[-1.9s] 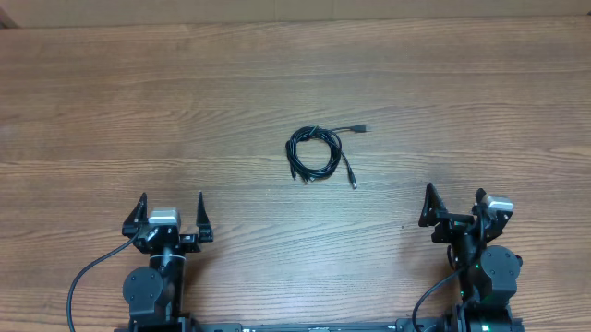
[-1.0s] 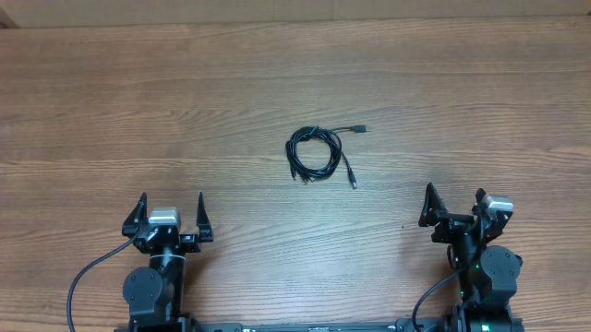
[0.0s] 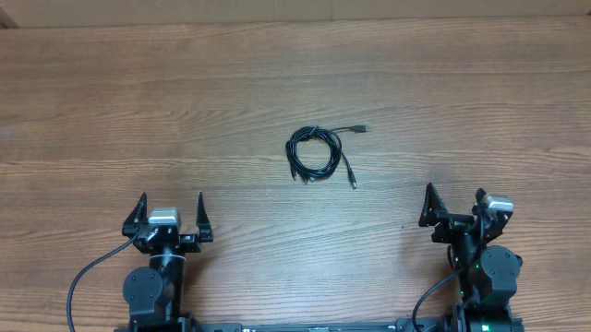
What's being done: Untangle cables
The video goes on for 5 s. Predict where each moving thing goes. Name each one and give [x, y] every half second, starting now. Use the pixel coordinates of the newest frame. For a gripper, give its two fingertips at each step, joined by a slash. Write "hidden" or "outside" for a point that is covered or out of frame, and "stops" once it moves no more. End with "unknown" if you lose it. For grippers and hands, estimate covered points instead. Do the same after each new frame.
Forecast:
robot's left gripper: [147, 195]/[198, 194] [147, 195]/[198, 194] [147, 195]/[198, 194] [147, 195]/[198, 194] [145, 197]/[196, 193] [153, 204]/[203, 203] [144, 161]/[199, 163] [155, 116]/[213, 126] [200, 110]/[247, 112] [232, 149]/[275, 137] [253, 145]/[294, 129]
robot's right gripper: [431, 185]/[477, 189] [431, 185]/[477, 189] [431, 185]/[477, 189] [429, 186]/[474, 188] [419, 186]/[463, 184] [412, 193]/[454, 189] [431, 187]/[481, 184] [424, 161]/[471, 156] [450, 157]/[507, 155] [454, 171]/[503, 170] [455, 175]/[500, 175]

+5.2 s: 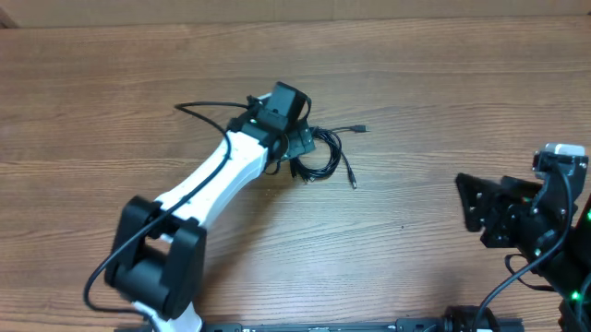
black cable: [318, 152] [318, 152] [318, 152] [317, 153] [318, 148] [336, 111] [337, 106] [337, 105] [335, 107] [308, 108] [215, 104]
black cable: [318, 152] [318, 152] [318, 152] [317, 153] [318, 148] [336, 111] [337, 106] [337, 105] [335, 107] [308, 108] [215, 104]
robot's left gripper: [259, 152]/[300, 138] [268, 160]/[296, 151] [270, 158]/[298, 148] [272, 159]/[297, 150] [288, 161]/[289, 160] [308, 95]/[309, 95] [303, 100]/[304, 100] [303, 100]/[304, 100] [303, 102]/[304, 102] [292, 113]/[292, 113] [168, 106]/[168, 106]
robot's right gripper: [460, 177]/[498, 178] [454, 177]/[505, 178] [454, 177]/[505, 178] [454, 178]/[504, 179] [454, 178]/[505, 179] [453, 174]/[503, 175] [420, 136]/[459, 134] [361, 124]/[388, 117] [341, 122]/[368, 118] [364, 118]/[364, 118] [427, 108]/[427, 108]

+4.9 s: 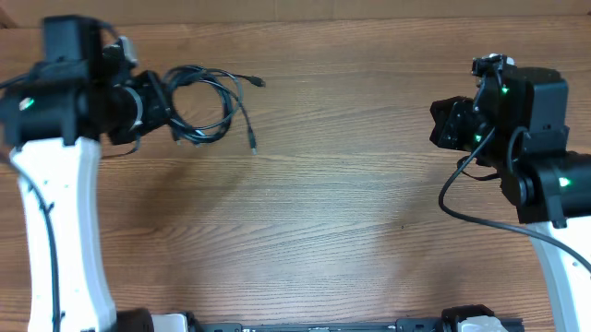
black cable: [204, 104] [260, 103] [304, 118] [314, 123] [322, 125] [346, 168] [356, 158] [374, 146] [373, 148] [377, 161] [367, 162]
black cable: [204, 104] [260, 103] [304, 118] [314, 123] [322, 125] [350, 167] [363, 158] [381, 146] [382, 147] [386, 157] [377, 158]
robot's left gripper: [169, 108]/[169, 108] [231, 101]/[232, 101] [271, 111]/[271, 111] [282, 115]/[283, 115] [290, 116]/[290, 116] [217, 125]/[270, 117] [231, 111]/[283, 110] [298, 110]/[323, 151] [327, 126]/[336, 180] [352, 142]/[356, 190] [349, 168]/[349, 168]
robot's right gripper: [433, 107]/[433, 107] [374, 115]/[394, 113] [354, 121]/[370, 118] [352, 122]/[371, 119] [358, 123]/[358, 123] [371, 124]/[371, 124] [375, 116]/[375, 116] [401, 93]/[401, 93] [411, 87]/[412, 86] [411, 89]/[411, 89] [412, 91]/[412, 91]

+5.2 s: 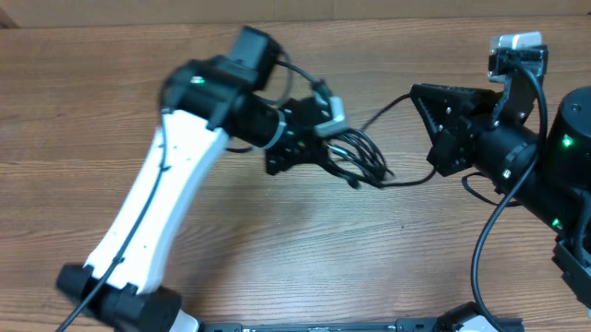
black cable: [358, 158] [255, 119] [215, 95] [245, 73] [264, 66] [286, 80] [317, 100] [331, 120] [356, 155] [360, 162] [370, 183]
black cable: [369, 155] [259, 117] [215, 98] [250, 79] [269, 70] [286, 80] [317, 100] [331, 120] [360, 140] [372, 142] [377, 171]
robot's left gripper: [320, 154]/[320, 155] [180, 129]/[181, 130] [182, 125]/[182, 125] [225, 85]/[226, 85] [258, 90]/[258, 90] [271, 105]/[272, 105] [300, 122]/[300, 122] [227, 112]/[277, 107] [196, 114]/[247, 103] [201, 112]/[253, 106] [308, 96]/[333, 148]
robot's right gripper: [418, 90]/[418, 90] [507, 65]/[507, 65] [489, 77]/[507, 78] [405, 113]/[435, 99] [338, 128]/[362, 103] [331, 108]/[355, 82] [341, 92]/[344, 89] [356, 86]/[357, 86] [382, 70]/[382, 70] [467, 8]/[467, 8] [433, 38]/[433, 38]

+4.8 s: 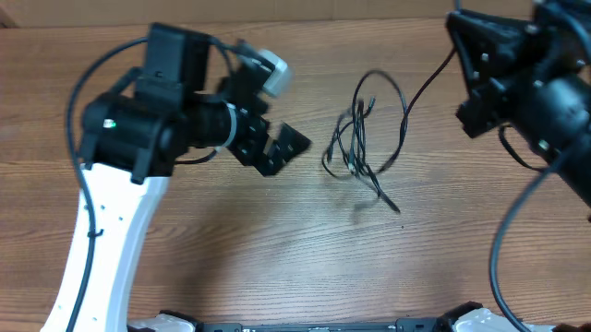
black cable: [358, 149] [388, 234] [392, 238] [395, 242] [395, 242] [395, 242] [395, 242] [395, 242] [395, 242] [395, 243] [389, 238]
black cable: [375, 135] [380, 226] [384, 226] [388, 226] [388, 226] [388, 226] [388, 226] [388, 226] [388, 227] [389, 227] [383, 223]
robot's left gripper: [272, 110]/[310, 144] [324, 95]/[336, 149] [326, 91]/[338, 144] [250, 47]/[300, 76] [232, 39]/[291, 64] [230, 54]/[288, 76] [230, 61]/[287, 83] [229, 66]/[286, 87] [229, 67]/[286, 88] [229, 72]/[285, 96] [223, 69]/[280, 93]
robot's right gripper: [450, 21]/[450, 21] [404, 64]/[404, 64] [414, 109]/[475, 66] [378, 57]/[437, 48] outside [482, 131]/[560, 126] [430, 179]/[477, 207] [410, 205]/[436, 230] [399, 225]/[421, 248] [400, 234]/[417, 252] [400, 216]/[400, 216]

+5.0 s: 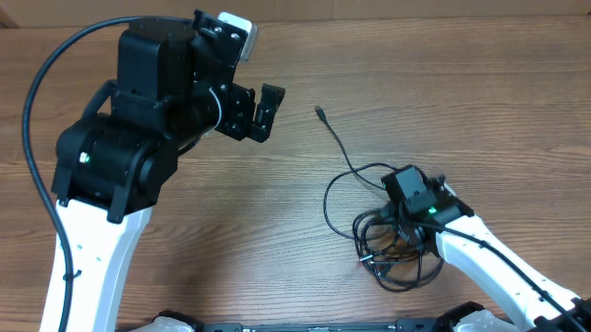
black cable: [389, 238] [362, 131] [352, 113] [352, 113] [352, 113] [352, 113] [350, 118] stops
black cable: [383, 223] [358, 122] [316, 127] [349, 161] [356, 221] [360, 148] [369, 153] [377, 153] [372, 149] stops
robot's left gripper: [223, 69]/[280, 93] [149, 69]/[225, 89] [147, 70]/[222, 88] [146, 70]/[222, 89] [154, 71]/[227, 91] [188, 67]/[254, 90] [294, 107]/[316, 162] [313, 135]/[311, 202] [322, 124]/[319, 184] [338, 133]/[335, 166] [341, 145]/[341, 145]
robot's right gripper: [400, 216]/[400, 216] [384, 66]/[385, 66] [325, 84]/[325, 84] [356, 128]/[356, 128] [379, 189]/[379, 189] [370, 110]/[370, 110] [391, 107]/[391, 107] stops

